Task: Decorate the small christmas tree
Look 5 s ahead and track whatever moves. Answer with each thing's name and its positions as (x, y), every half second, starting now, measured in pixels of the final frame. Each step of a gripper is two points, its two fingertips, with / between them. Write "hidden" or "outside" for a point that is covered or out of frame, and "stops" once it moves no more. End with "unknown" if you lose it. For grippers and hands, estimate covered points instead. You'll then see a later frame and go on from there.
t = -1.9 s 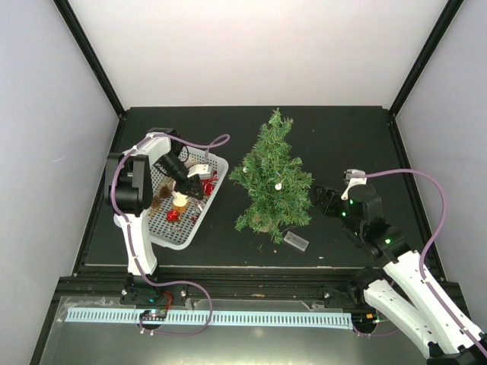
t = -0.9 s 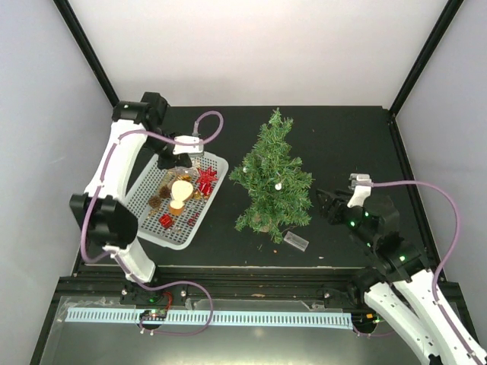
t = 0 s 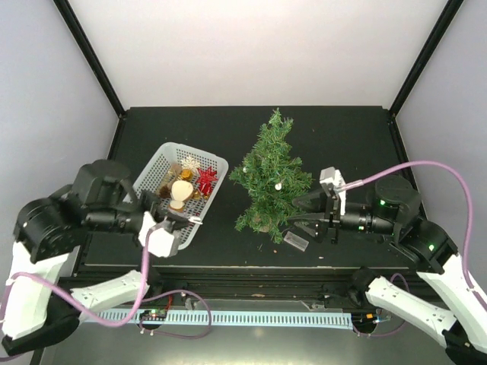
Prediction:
silver star tree topper: (181, 218) (187, 230) (189, 246) (187, 251) (186, 252) (186, 252) hidden hidden (186, 322) (172, 339) (168, 344)
left gripper: (188, 221)/(187, 224) (187, 229)/(186, 232) (188, 244)/(187, 247) (187, 249)/(186, 252) (186, 250)/(185, 253) (186, 250)/(185, 253) (187, 249)/(186, 252) (188, 243)/(187, 251) (194, 222)/(193, 260) (195, 212)/(193, 252) (189, 199)/(191, 234)
right gripper: (292, 201)/(286, 219) (229, 231)/(222, 256) (216, 230)/(206, 251) (204, 234)/(196, 256) (195, 239)/(190, 264) (188, 242)/(188, 269) (185, 243)/(186, 258) (189, 244)/(190, 252) (194, 240)/(195, 246) (201, 239)/(203, 243) (217, 235)/(216, 246)

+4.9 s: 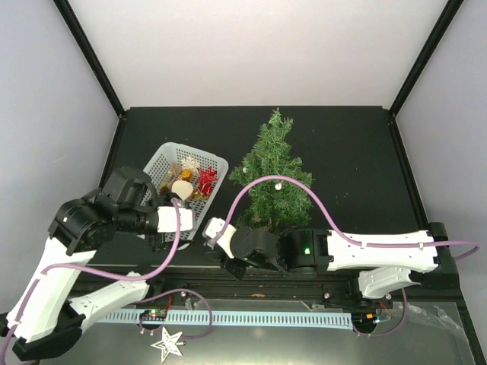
red star tree topper: (207, 176) (207, 176) (207, 176) (208, 176) (209, 174) (208, 173) (200, 170) (194, 172) (192, 180) (192, 185) (196, 187)
left gripper: (186, 201)/(190, 242) (197, 193)/(195, 210) (205, 179)/(200, 184) (208, 170)/(203, 175) (208, 170)/(204, 173) (205, 170)/(203, 172) (197, 167)/(195, 169) (191, 170)/(189, 173) (188, 178)/(186, 181) (187, 184)/(185, 186) (191, 185)/(189, 188)
right gripper: (204, 243)/(206, 252) (256, 214)/(246, 227) (289, 190)/(271, 203) (274, 182)/(265, 190) (254, 179)/(255, 184) (251, 181)/(252, 185) (253, 185)/(254, 190) (252, 197)/(249, 202) (251, 213)/(239, 219) (231, 225)/(217, 237) (198, 229)/(189, 240)

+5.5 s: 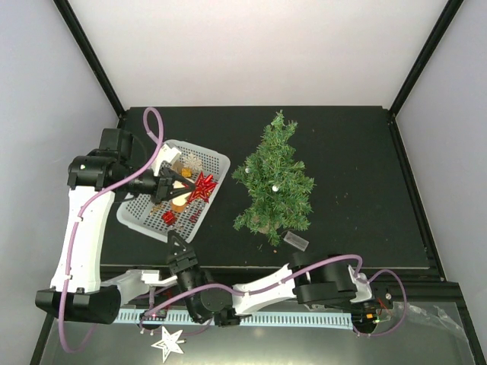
red star tree topper: (201, 189) (205, 191) (204, 192) (202, 193) (202, 194) (201, 194) (203, 190) (207, 186) (213, 180) (279, 115) (332, 68)
left gripper: (196, 186)/(194, 189) (199, 189)/(198, 191) (196, 192)/(196, 194) (195, 192)/(194, 195) (196, 195)/(195, 197) (194, 194)/(193, 196) (195, 195)/(194, 199) (189, 190)/(193, 201) (172, 175)/(189, 201) (172, 188)/(190, 218) (174, 199)/(193, 234)
right gripper: (174, 230)/(169, 232) (182, 215)/(176, 216) (192, 203)/(188, 204) (198, 201)/(195, 201) (199, 199)/(196, 199) (199, 198)/(196, 198) (202, 195)/(199, 195) (206, 191)/(203, 191) (213, 184)/(210, 185) (283, 120)/(279, 122) (339, 72)/(335, 74)

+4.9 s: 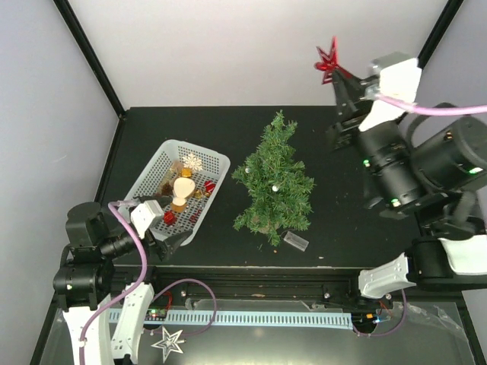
red star tree topper: (331, 63) (316, 81) (295, 99) (254, 180) (224, 237) (215, 241) (207, 243) (204, 246) (206, 242) (208, 233) (208, 227)
left gripper: (173, 198)/(192, 232) (176, 200)/(193, 235) (178, 202)/(194, 237) (181, 204)/(193, 241) (192, 214)/(195, 238) (197, 221)/(196, 245) (200, 226)/(197, 253) (200, 234)/(198, 246) (199, 236)/(198, 240) (197, 228)/(197, 232) (199, 221)/(198, 225)
right gripper: (338, 69)/(334, 71) (323, 84)/(320, 86) (301, 99)/(299, 102) (258, 177)/(258, 180) (227, 233)/(229, 236) (218, 237)/(220, 240) (210, 239)/(211, 242) (206, 242)/(208, 245) (217, 230)/(213, 246) (222, 222)/(214, 246) (221, 219)/(212, 243)

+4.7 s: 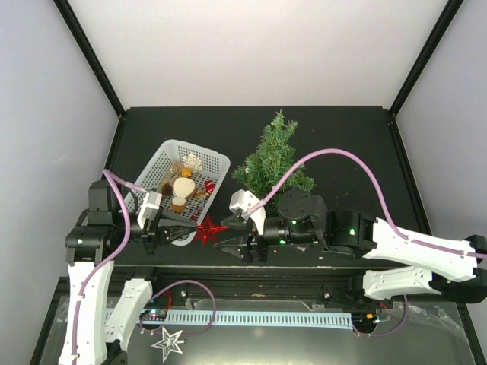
red star tree topper: (208, 230) (207, 227) (205, 230) (205, 233) (213, 220) (239, 179) (266, 138) (302, 104) (280, 93) (278, 100) (282, 101)
left gripper: (197, 224)/(196, 228) (198, 222)/(198, 226) (198, 225)/(197, 229) (198, 227)/(197, 231) (197, 223)/(196, 230) (192, 210)/(194, 227) (189, 198)/(192, 224) stops
right gripper: (221, 222)/(212, 246) (219, 218)/(213, 243) (217, 216)/(213, 240) (216, 217)/(208, 233) (217, 219)/(216, 223) (244, 183)/(243, 187) (271, 147)/(270, 150) (305, 111)/(303, 114) (283, 98)/(281, 101) (282, 105)/(280, 108) (286, 106)/(285, 110)

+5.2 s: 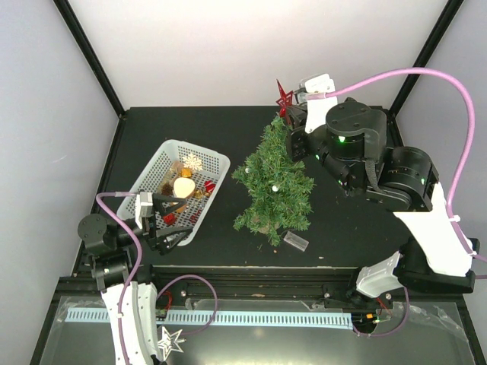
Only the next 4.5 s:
red star tree topper: (285, 100) (287, 98) (284, 99) (282, 99) (281, 98) (280, 99) (279, 103) (278, 107) (277, 110) (275, 111)
right gripper: (288, 106)/(287, 109) (290, 104)/(288, 107) (288, 105)/(286, 108) (286, 104)/(284, 107) (285, 104)/(283, 107) (283, 105)/(282, 108) (282, 109)/(281, 112) (281, 112)/(280, 115) (280, 115)/(278, 118) (278, 116)/(276, 119)

